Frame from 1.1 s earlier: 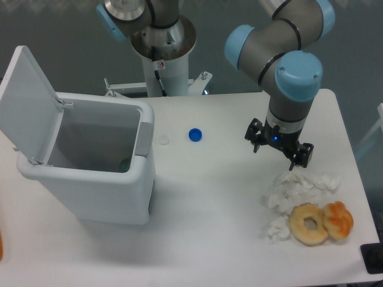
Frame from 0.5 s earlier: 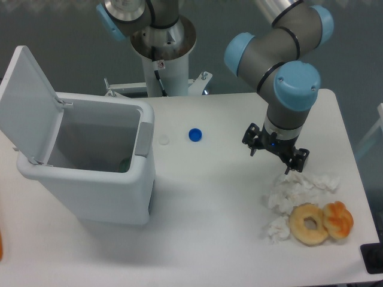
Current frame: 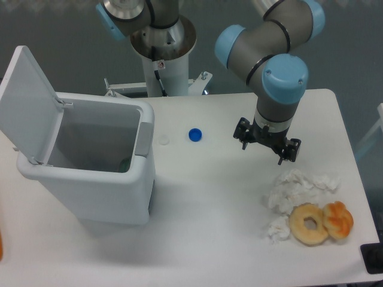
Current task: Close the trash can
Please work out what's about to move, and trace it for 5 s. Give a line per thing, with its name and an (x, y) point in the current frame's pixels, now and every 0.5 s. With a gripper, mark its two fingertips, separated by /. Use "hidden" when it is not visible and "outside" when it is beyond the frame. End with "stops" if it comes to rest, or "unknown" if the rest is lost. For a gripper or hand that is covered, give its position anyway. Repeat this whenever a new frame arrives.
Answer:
white trash can lid: (29, 108) (29, 108) (29, 108) (29, 108) (29, 108) (29, 108) (29, 108) (29, 108) (32, 108) (45, 111) (62, 117)
gripper: (278, 159)/(245, 146) (264, 139)/(229, 125) (213, 101)/(172, 91) (152, 74)/(104, 65) (79, 59)/(24, 44) (53, 64)/outside (50, 69)/outside (60, 76)/(5, 61) (73, 75)/(19, 63) (97, 81)/(45, 73) (132, 86)/(82, 80)

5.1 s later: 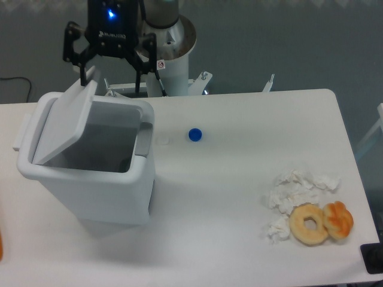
white trash can lid: (65, 118) (76, 124) (83, 132) (86, 135) stops
gripper: (137, 89)/(88, 83) (144, 107)/(97, 102) (164, 120)/(120, 118) (169, 128)/(126, 126) (171, 131)/(128, 130) (173, 137)/(130, 136) (174, 139)/(131, 139) (183, 139)/(138, 137) (272, 152)/(231, 148) (311, 162)/(274, 150) (329, 181)/(294, 165)

